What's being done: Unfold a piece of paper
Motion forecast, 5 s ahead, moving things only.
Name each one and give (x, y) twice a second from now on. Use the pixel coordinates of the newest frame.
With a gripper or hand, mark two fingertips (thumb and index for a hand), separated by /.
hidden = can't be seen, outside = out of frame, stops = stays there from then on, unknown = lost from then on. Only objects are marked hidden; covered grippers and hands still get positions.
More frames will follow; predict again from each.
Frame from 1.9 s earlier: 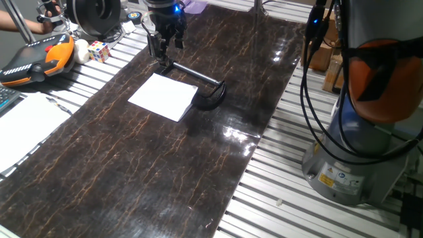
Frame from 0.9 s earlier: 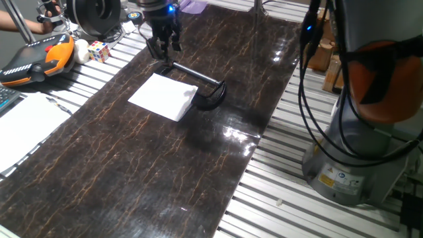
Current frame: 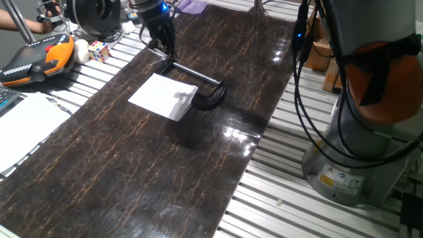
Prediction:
black robot gripper: (172, 60)/(176, 58) (173, 60)/(176, 58) (173, 61)/(176, 58) (173, 65)/(179, 60) (172, 68)/(185, 59) (178, 82)/(194, 71) (182, 89)/(198, 78) (186, 91)/(201, 81) (188, 93)/(200, 84) (189, 93)/(199, 87) (193, 91)/(196, 88)
human hand: (49, 15)/(57, 8) (44, 9)/(54, 4) outside outside (30, 3)/(38, 1) (36, 7)/(46, 3) (40, 10)/(50, 4) (42, 11)/(53, 6) (44, 13)/(54, 7) stops

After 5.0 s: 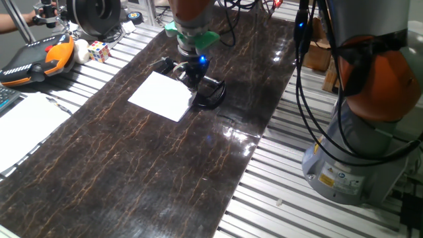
white sheet of paper: (163, 96) (161, 95) (160, 94) (157, 94) (155, 95) (155, 95) (155, 96) (151, 99) (145, 108) (145, 114) (145, 117)
black robot gripper: (193, 91)/(196, 88) (187, 90)/(190, 87) (175, 89)/(178, 86) (166, 93)/(169, 90) (163, 96)/(166, 93) (163, 97)/(167, 94) (156, 101)/(159, 98) (143, 110)/(149, 106) (136, 120)/(145, 116) (137, 123)/(149, 117) (142, 120)/(150, 115)
human hand: (44, 13)/(55, 9) (40, 11)/(50, 7) (24, 9)/(36, 3) (18, 9)/(30, 3) (21, 5)/(31, 1) (21, 3)/(30, 1) (18, 6)/(28, 1) stops

